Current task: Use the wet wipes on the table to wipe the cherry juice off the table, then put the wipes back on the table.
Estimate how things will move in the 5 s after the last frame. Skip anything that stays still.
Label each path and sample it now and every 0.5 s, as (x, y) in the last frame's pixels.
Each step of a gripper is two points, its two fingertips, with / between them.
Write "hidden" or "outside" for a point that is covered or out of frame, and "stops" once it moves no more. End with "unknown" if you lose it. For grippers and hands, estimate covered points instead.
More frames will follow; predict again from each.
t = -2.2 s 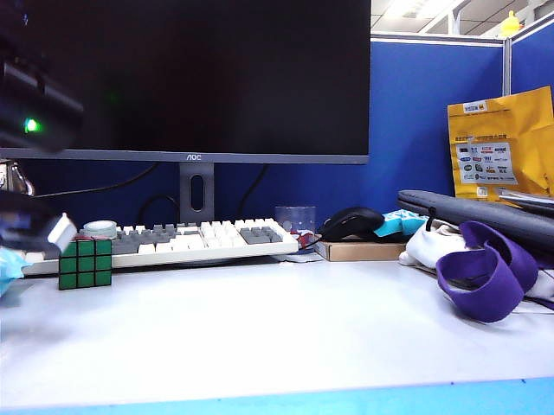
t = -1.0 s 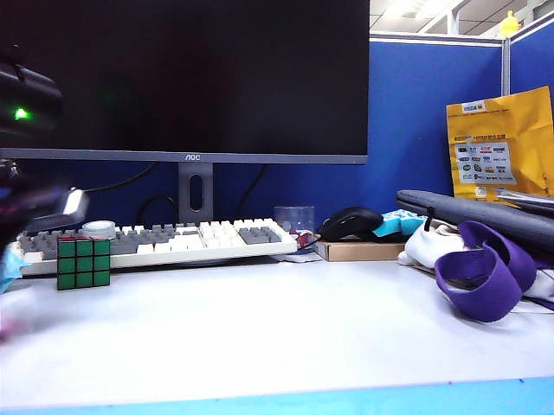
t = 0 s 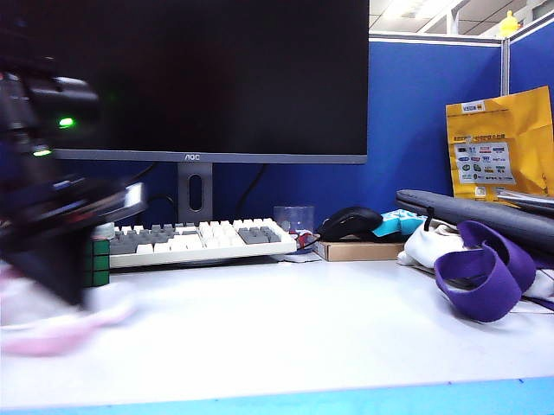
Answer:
white wet wipe with pink stains: (55, 316) hidden (68, 324) (82, 316) (77, 322) (74, 327) (42, 341) (14, 344) (56, 353) (29, 354) (1, 354)
robot's left gripper: (79, 314)/(83, 313) outside (72, 324)/(76, 323) (95, 292)/(115, 288) (27, 276)/(54, 281) (45, 313)/(74, 318) outside outside (1, 353)/(5, 352) outside outside

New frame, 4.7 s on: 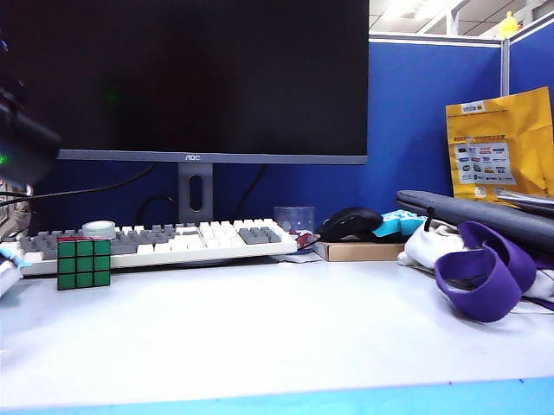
white wet wipe with pink stains: (3, 353) (10, 352) (41, 341) (141, 310) (117, 295) (172, 317) (106, 317) (97, 311) (140, 304) stops
robot's left gripper: outside outside outside (151, 267)/(154, 265) (51, 300)/(54, 301) (147, 319)/(151, 318) (111, 341)/(115, 341) (82, 304)/(86, 305) (142, 296)/(145, 296) (93, 278)/(132, 281) (110, 72)/(113, 71)

